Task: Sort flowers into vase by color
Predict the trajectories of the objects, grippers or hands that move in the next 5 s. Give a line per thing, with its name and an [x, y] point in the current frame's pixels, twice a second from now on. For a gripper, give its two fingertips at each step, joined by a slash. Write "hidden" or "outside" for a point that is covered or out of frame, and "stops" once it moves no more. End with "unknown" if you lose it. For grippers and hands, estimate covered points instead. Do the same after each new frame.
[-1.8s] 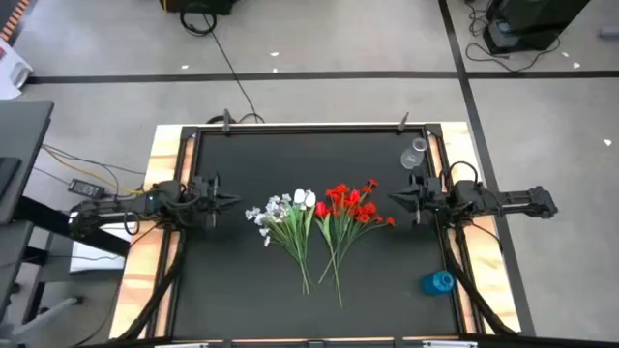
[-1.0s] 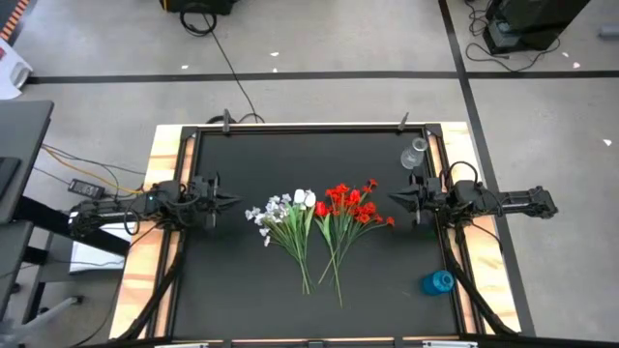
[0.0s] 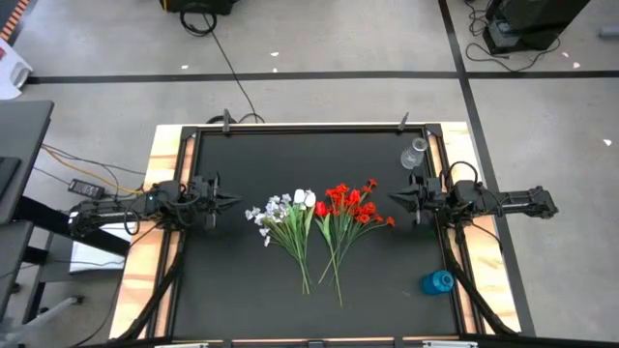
left gripper: [242, 198]/[242, 200] [242, 198]/[242, 200] [240, 188]/[240, 190] [235, 179]/[235, 182] [229, 171]/[229, 174] [231, 177]/[231, 179] [239, 184]/[239, 187] stops
right gripper: [388, 194]/[388, 196] [388, 194]/[388, 196] [388, 194]/[388, 196] [378, 177]/[378, 180] [368, 160]/[368, 163] [329, 184]/[331, 189] [318, 224]/[330, 231] [318, 234]/[331, 240] [318, 236]/[331, 241] stops

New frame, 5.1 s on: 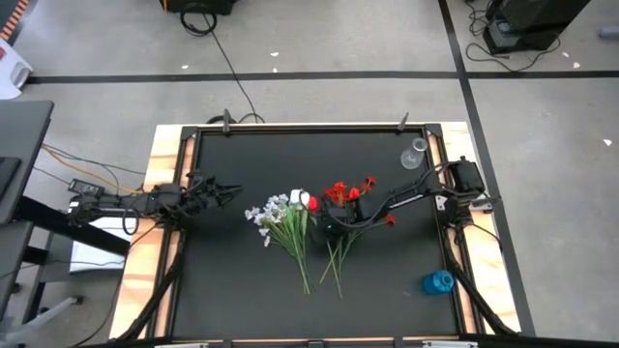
red tulip: [324, 237] [319, 217] [313, 196] [343, 160] [373, 132] [405, 118] [436, 103] [438, 102] [434, 112] [428, 123] [430, 121]
left gripper: [244, 187]/[244, 189] [244, 186]/[244, 189] [243, 186]/[243, 189] [242, 184]/[242, 187] [245, 181]/[245, 185] [252, 177]/[252, 182] [259, 172]/[260, 178] [276, 168]/[277, 174] stops
right gripper: [322, 237]/[327, 239] [317, 218]/[322, 220] [312, 199]/[315, 203] [341, 163]/[344, 166] [371, 135]/[375, 138] [402, 120]/[407, 122] [434, 105]/[439, 106] [436, 104]/[441, 105] [432, 113]/[437, 114] [425, 124]/[431, 125] [424, 125]/[436, 122]

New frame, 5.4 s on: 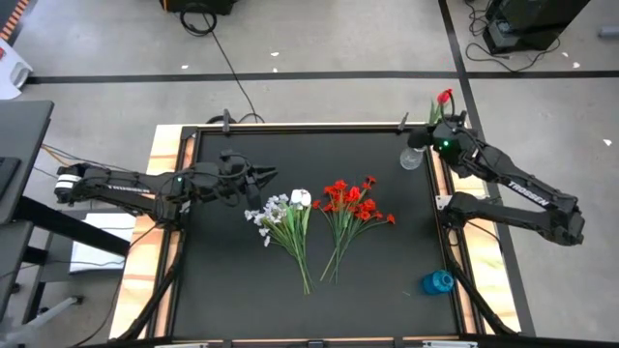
red poppy sprig: [357, 219] [357, 219] [357, 219] [357, 219] [357, 219] [357, 219] [357, 219] [357, 221] [341, 191] [344, 149] [394, 110]
bushy red flower sprig: [338, 214] [338, 214] [338, 214] [338, 214] [338, 214] [338, 214] [338, 214] [339, 221] [332, 229] stops
left gripper: [276, 167]/[279, 173] [275, 169]/[278, 175] [274, 171]/[277, 177] [273, 176]/[275, 182] [271, 181]/[273, 188] [267, 188]/[268, 195] [264, 196]/[263, 202] [261, 201]/[259, 208] stops
right gripper: [424, 126]/[439, 120] [410, 137]/[424, 131] [394, 153]/[407, 148] [371, 186]/[381, 190] [347, 219]/[355, 232] [347, 219]/[356, 230] [347, 219]/[356, 228] [350, 221]/[357, 226] [340, 207]/[345, 210] [345, 175]/[350, 177] [390, 132]/[395, 134]

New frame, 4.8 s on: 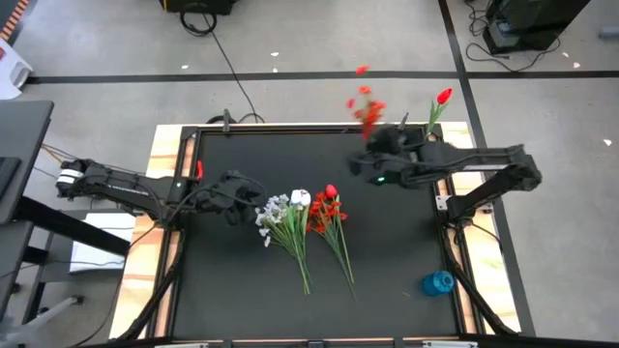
red poppy sprig: [368, 120] [433, 95] [445, 96] [444, 98] [436, 107] [424, 114] stops
left gripper: [262, 201]/[259, 208] [259, 209]/[251, 217] [261, 207]/[252, 215] [261, 207]/[252, 214] [260, 206]/[251, 213] [260, 206]/[251, 213] [261, 207]/[252, 214] stops
right gripper: [367, 144]/[371, 146] [425, 115]/[429, 116] [434, 113]/[439, 114] [434, 114]/[439, 115] [429, 121]/[434, 122] [422, 120]/[429, 121] [415, 123]/[427, 122] [409, 125]/[424, 123] [397, 133]/[412, 132] [358, 171]/[369, 177] [337, 207]/[347, 215]

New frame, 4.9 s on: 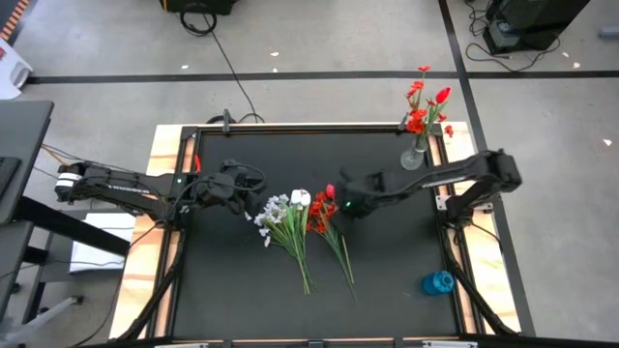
red tulip: [339, 225] [342, 222] [345, 219] [360, 190] [395, 144] [432, 125] [447, 111] [445, 106] [427, 119] stops
right gripper: [336, 206]/[346, 215] [340, 212]/[349, 218] [345, 218]/[351, 222] [361, 195]/[366, 198] [394, 151]/[398, 153] [428, 133]/[433, 134] [440, 121]/[445, 122] [437, 118]/[442, 119] [426, 119]/[438, 118] [410, 119]/[435, 111] [382, 137]/[405, 131]

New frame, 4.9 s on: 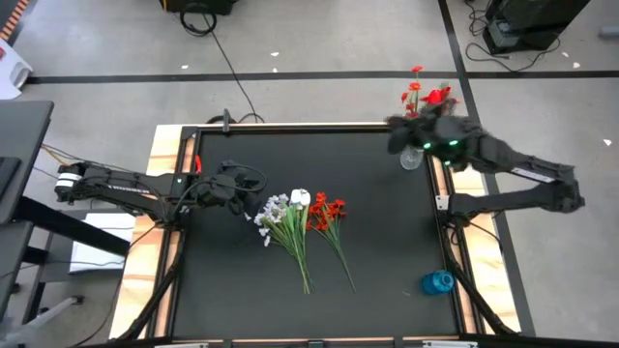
bushy red flower sprig: [330, 228] [330, 228] [330, 228] [326, 227] [339, 197] [376, 158] [435, 121] [465, 105] [463, 99] [450, 99] [440, 102]
right gripper: [393, 122]/[418, 112] [341, 197]/[355, 207] [324, 231]/[339, 241] [327, 237]/[334, 241] [343, 213]/[348, 216] [377, 178]/[382, 181] [426, 144]/[431, 145] [451, 122]/[456, 124] [449, 114]/[454, 116] [439, 114]/[443, 116] [432, 115]/[438, 117]

